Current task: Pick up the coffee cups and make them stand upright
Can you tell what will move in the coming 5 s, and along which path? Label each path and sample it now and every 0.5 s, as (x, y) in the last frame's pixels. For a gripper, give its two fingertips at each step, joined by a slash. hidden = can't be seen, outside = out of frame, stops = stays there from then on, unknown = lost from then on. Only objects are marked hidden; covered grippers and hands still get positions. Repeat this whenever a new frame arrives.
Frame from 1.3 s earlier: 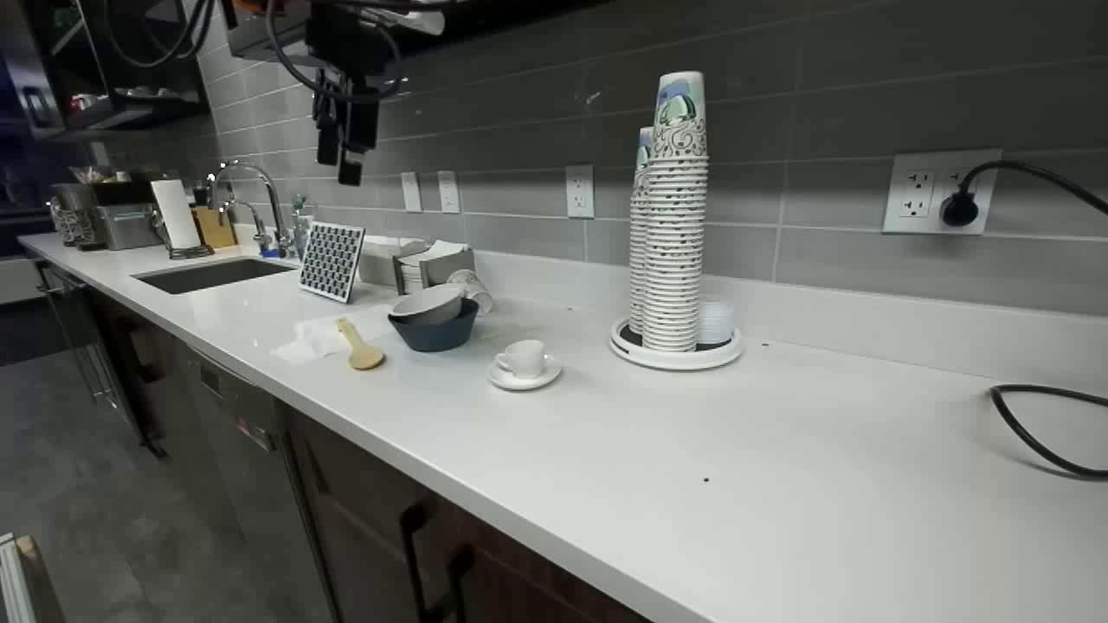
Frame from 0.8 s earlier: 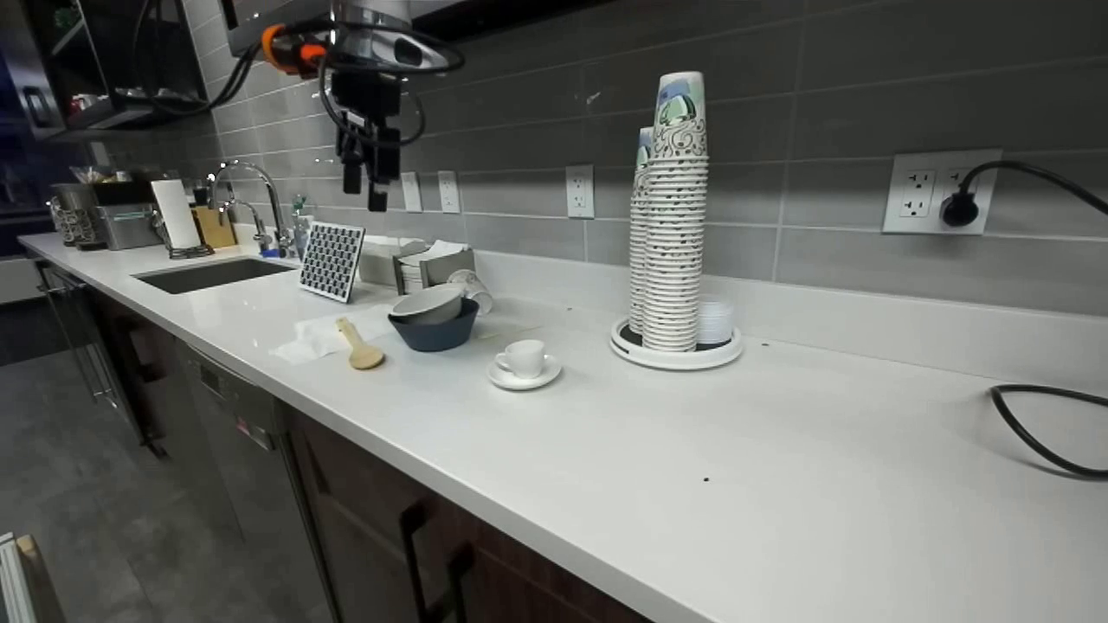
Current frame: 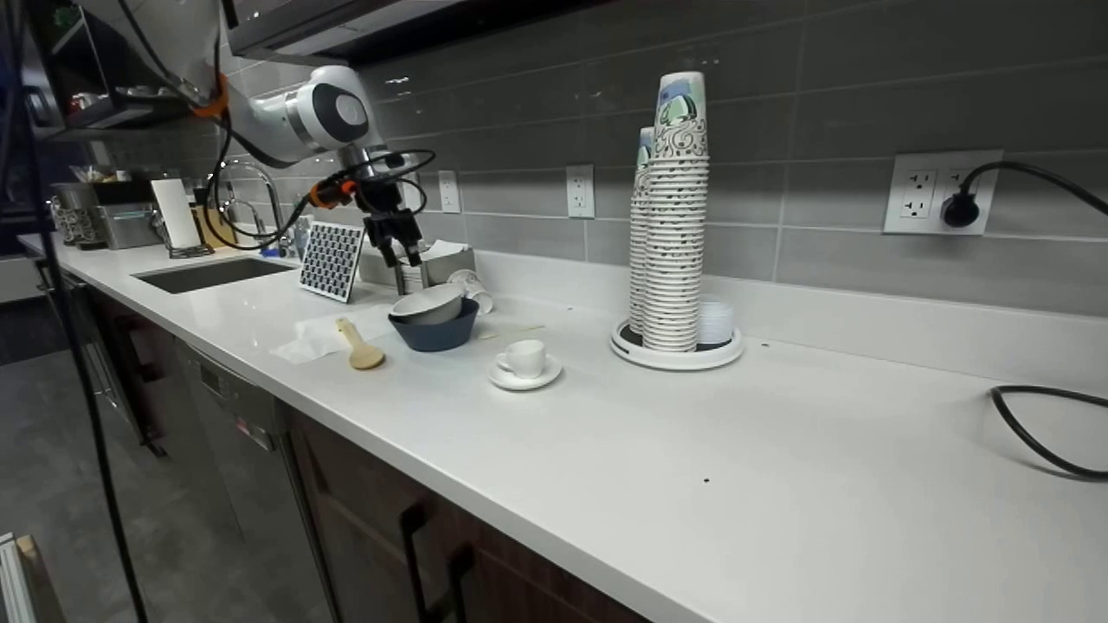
gripper: (416, 263)/(395, 265) (417, 270)/(398, 272) (419, 258)/(403, 258) (447, 253)/(437, 254) (457, 258)/(453, 262) (437, 262)/(433, 271) (438, 264)/(433, 272) (452, 261)/(446, 266) (458, 272)/(451, 273) (455, 269)/(447, 268) (463, 284)/(457, 282)

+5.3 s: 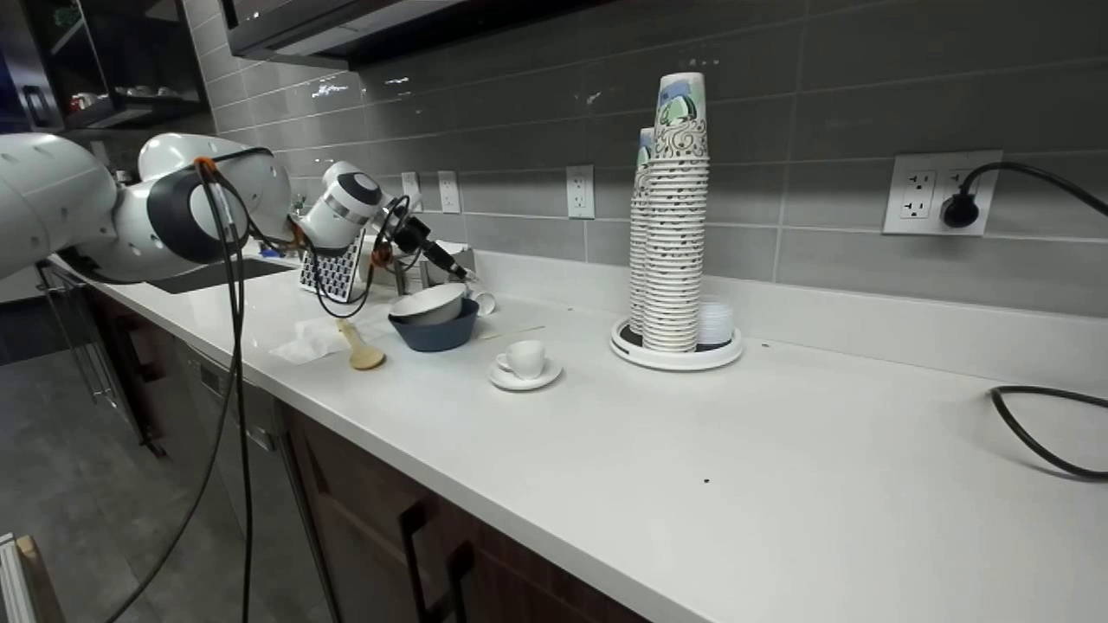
patterned paper coffee cup: (474, 294) (478, 296) (481, 298) (485, 299) (485, 299) (485, 299) (485, 299) (487, 299) (489, 292) (473, 271) (468, 243)
gripper: (463, 274)/(460, 274) (463, 263)/(463, 265) (470, 261)/(470, 262) (437, 247)/(438, 255) (451, 261)/(448, 271) (452, 269)/(453, 281) (463, 280)/(465, 290) (479, 290)/(479, 294) (483, 289)/(483, 289) (470, 276)/(470, 276) (460, 234)/(460, 234)

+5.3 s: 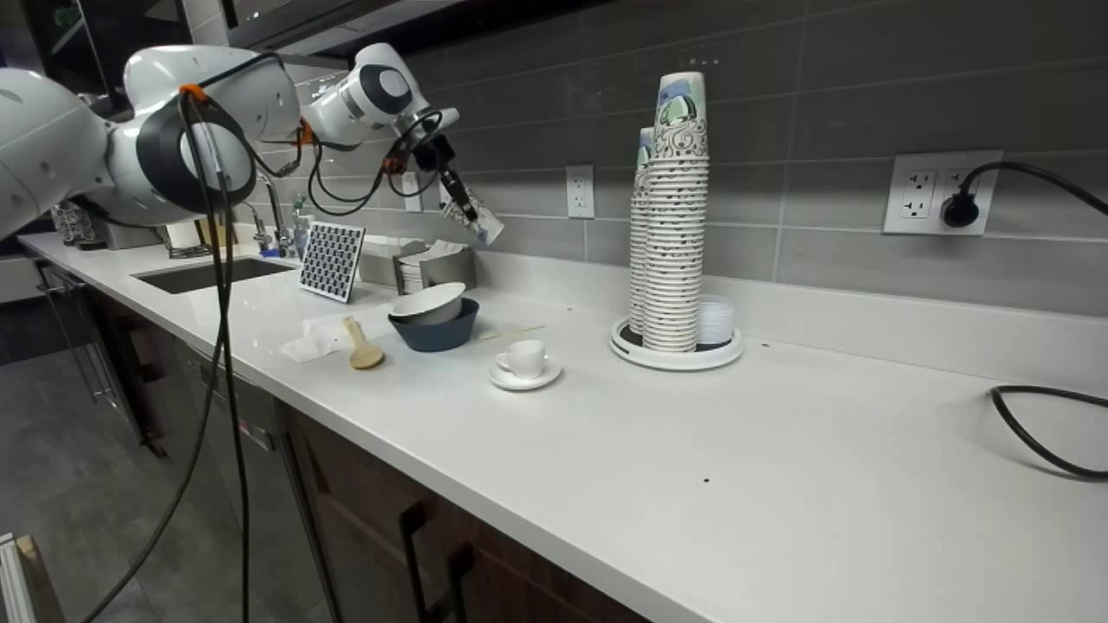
patterned paper coffee cup: (474, 218) (482, 223) (504, 234) (525, 249) (540, 267) (556, 286) (562, 294) stops
gripper: (473, 218)/(473, 218) (483, 221)/(483, 221) (489, 238)/(490, 237) (525, 255)/(526, 254) (535, 290)/(536, 289) (543, 296)/(544, 295) (552, 298)/(558, 294) (540, 291)/(554, 278) (532, 248)/(534, 235) (534, 236)/(529, 225) (547, 240)/(531, 231)

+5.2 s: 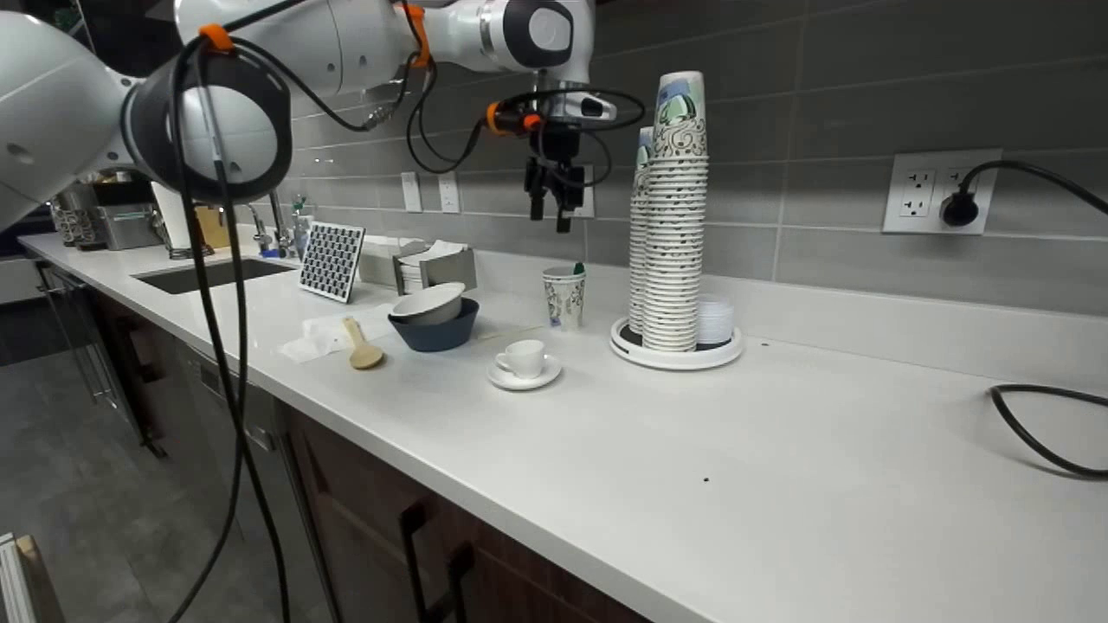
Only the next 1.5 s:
gripper: (562, 234)/(539, 223) (543, 235)/(518, 219) (535, 260)/(510, 248) (603, 270)/(568, 259)

